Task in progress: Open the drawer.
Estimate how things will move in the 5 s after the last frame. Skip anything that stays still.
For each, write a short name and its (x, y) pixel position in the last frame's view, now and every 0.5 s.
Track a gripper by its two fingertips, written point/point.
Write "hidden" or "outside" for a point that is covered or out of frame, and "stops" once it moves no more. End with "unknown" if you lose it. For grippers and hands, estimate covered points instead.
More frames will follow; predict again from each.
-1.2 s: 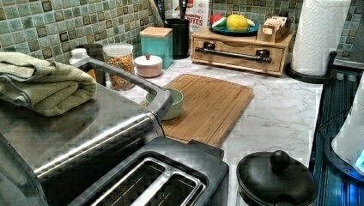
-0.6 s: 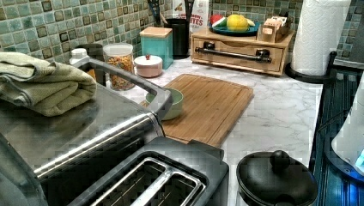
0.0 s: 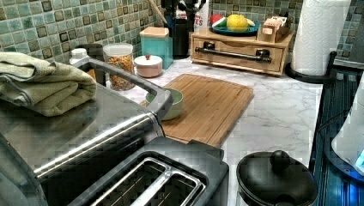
robot gripper: (170, 36)/(191, 31) (192, 43)/(207, 37) (205, 46)/(217, 39) (218, 48)/(227, 41) (222, 51)/(230, 44) (224, 54)/(231, 46) (223, 57)/(231, 49) (217, 59)/(228, 50) (211, 60)/(221, 52) (213, 65)/(222, 56) (214, 73)/(224, 63)

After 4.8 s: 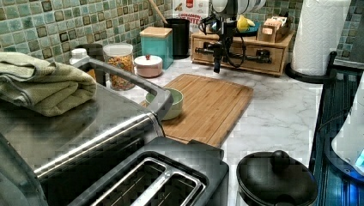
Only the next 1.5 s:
wooden drawer with black handle: (241, 50) (237, 54) (232, 59) (229, 62)
robot gripper: (217, 72)/(225, 62) (209, 75)/(221, 66) (201, 78)/(217, 69) (195, 80)/(213, 72)

